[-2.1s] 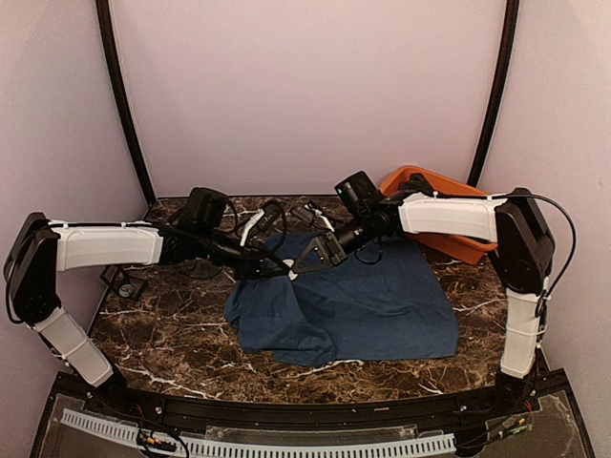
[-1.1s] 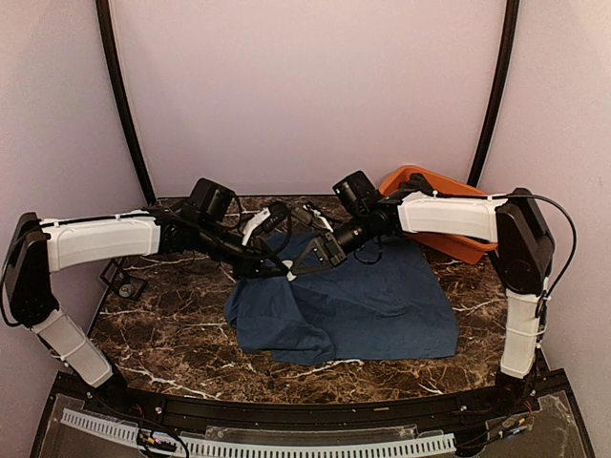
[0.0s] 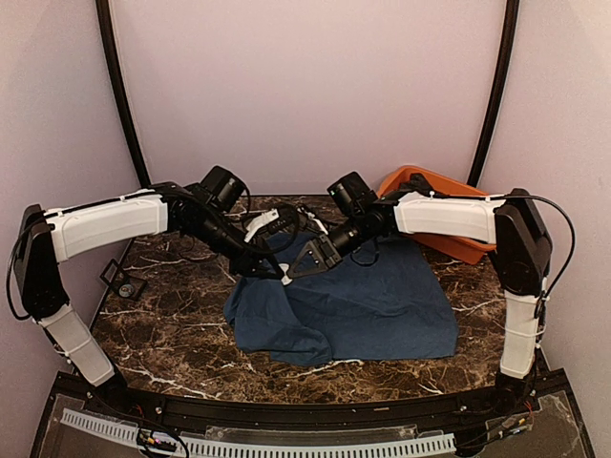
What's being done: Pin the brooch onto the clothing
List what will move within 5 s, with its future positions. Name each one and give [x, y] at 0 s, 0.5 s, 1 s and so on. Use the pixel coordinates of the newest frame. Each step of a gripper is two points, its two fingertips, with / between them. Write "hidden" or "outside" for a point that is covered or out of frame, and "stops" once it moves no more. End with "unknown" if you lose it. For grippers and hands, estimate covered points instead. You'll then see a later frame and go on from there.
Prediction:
round brooch with white back: [284, 274] [285, 273] [288, 267] [303, 260] [314, 258] hidden [284, 277] [283, 277] stops
blue shirt: [342, 300] [342, 300] [342, 299] [344, 299] [345, 299] [342, 300] [330, 300] [323, 298] stops
robot's left gripper: [281, 275]/[282, 278] [281, 275]/[284, 280] [254, 241]/[265, 259] [226, 266]/[249, 279] [221, 276]/[246, 288] [217, 275]/[243, 286] [195, 266]/[221, 273] [185, 255]/[211, 258] [184, 241]/[209, 243] [178, 229]/[209, 233] [192, 228]/[222, 235]
robot's right gripper: [289, 274]/[289, 274] [290, 274]/[291, 274] [292, 268]/[292, 268] [307, 262]/[308, 261] [321, 262]/[322, 261] [305, 277]/[309, 272] [290, 289]/[300, 274] [308, 271]/[323, 258] [306, 268]/[322, 256] [319, 268]/[336, 258] [337, 269]/[354, 262]

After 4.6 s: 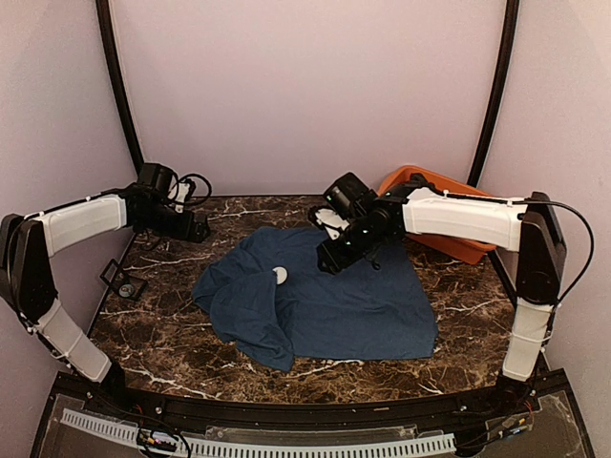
round brooch with white back: [279, 276] [279, 276] [279, 276] [279, 276] [279, 276] [278, 275] [256, 271] [233, 293] [230, 304] stops
robot's left gripper: [180, 229]/[210, 233] [197, 225]/[227, 233] [218, 224]/[246, 235] [243, 246]/[264, 259] [251, 274]/[265, 285] [258, 283]/[262, 286] [232, 274]/[232, 274] [202, 299]/[209, 299] [185, 271]/[212, 272] [218, 231]/[244, 247] [262, 245]/[274, 269]
robot's right gripper: [321, 267]/[337, 258] [343, 272]/[360, 266] [354, 271]/[371, 268] [357, 272]/[374, 271] [358, 278]/[375, 277] [361, 277]/[377, 277] [368, 271]/[384, 272] [369, 267]/[384, 268] [358, 258]/[376, 252] [359, 296]/[373, 280] [372, 310]/[381, 292]

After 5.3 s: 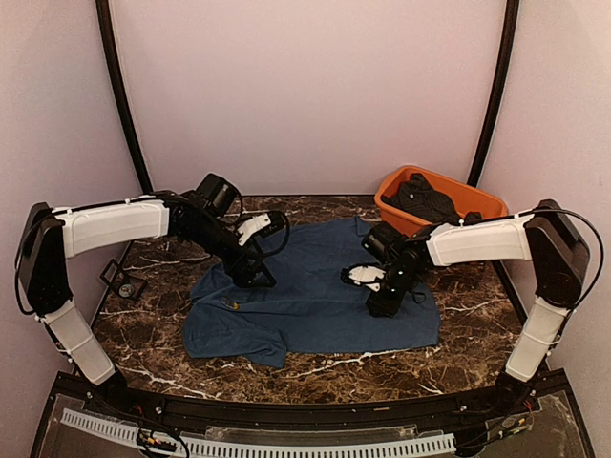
robot's left gripper: [264, 259]/[274, 284] [252, 247]/[265, 276] [209, 236]/[233, 264] [147, 230]/[181, 244] [118, 250]/[154, 249] [100, 267]/[133, 255] [98, 288]/[129, 272] [107, 301]/[135, 285] [113, 308]/[138, 292] [116, 313]/[141, 295] [119, 316]/[142, 291]
robot's right gripper: [373, 314]/[380, 299] [375, 310]/[375, 309] [369, 299]/[373, 293] [369, 291]/[390, 259] [369, 260]/[399, 234] [369, 259]/[400, 235] [368, 261]/[398, 237] [368, 264]/[398, 241] stops

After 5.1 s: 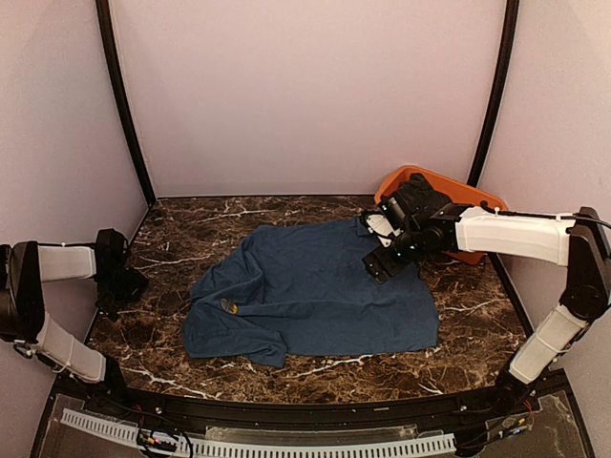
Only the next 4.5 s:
round grey patterned brooch: hidden hidden hidden hidden [127, 289] [131, 285] [133, 282] [133, 283] [136, 288] [139, 292]
robot's left gripper: [118, 315]/[140, 289] [117, 312]/[133, 286] [118, 305]/[132, 282] [120, 298]/[132, 280] [121, 296]/[131, 280] [125, 291]/[136, 276] [128, 288]/[141, 275] [129, 288]/[139, 279] [133, 289]/[143, 280] [137, 295]/[147, 285]

